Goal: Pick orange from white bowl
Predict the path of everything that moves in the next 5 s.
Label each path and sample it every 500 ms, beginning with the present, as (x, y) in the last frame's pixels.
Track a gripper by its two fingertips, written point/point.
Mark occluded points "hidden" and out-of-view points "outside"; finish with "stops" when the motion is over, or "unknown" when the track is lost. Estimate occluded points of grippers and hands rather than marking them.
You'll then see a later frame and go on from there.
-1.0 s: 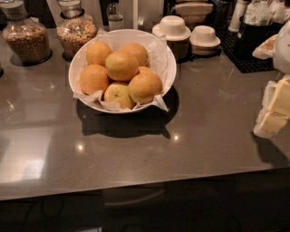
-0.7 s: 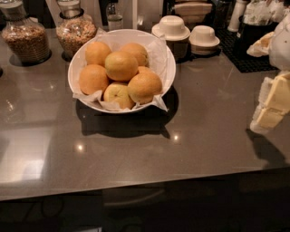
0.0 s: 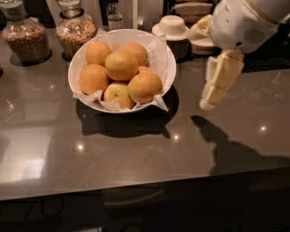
robot gripper: (205, 106)/(188, 36) (180, 105)/(172, 29) (164, 103)/(161, 30) (145, 116)/(160, 45) (116, 128)/(149, 64) (113, 112)/(159, 62) (113, 105)/(164, 61) (113, 102)/(166, 61) (117, 104)/(168, 68) (119, 104)/(161, 71) (126, 97)/(155, 74)

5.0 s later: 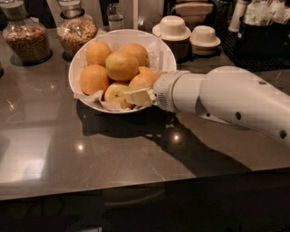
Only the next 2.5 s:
large orange: (145, 87) (150, 71) (154, 54) (161, 47) (172, 56) (183, 66)
robot gripper: (126, 97)/(155, 74) (130, 81)/(157, 57) (133, 65)/(160, 40) (140, 59)/(163, 30) (155, 75)/(167, 37) (170, 90)/(171, 43)

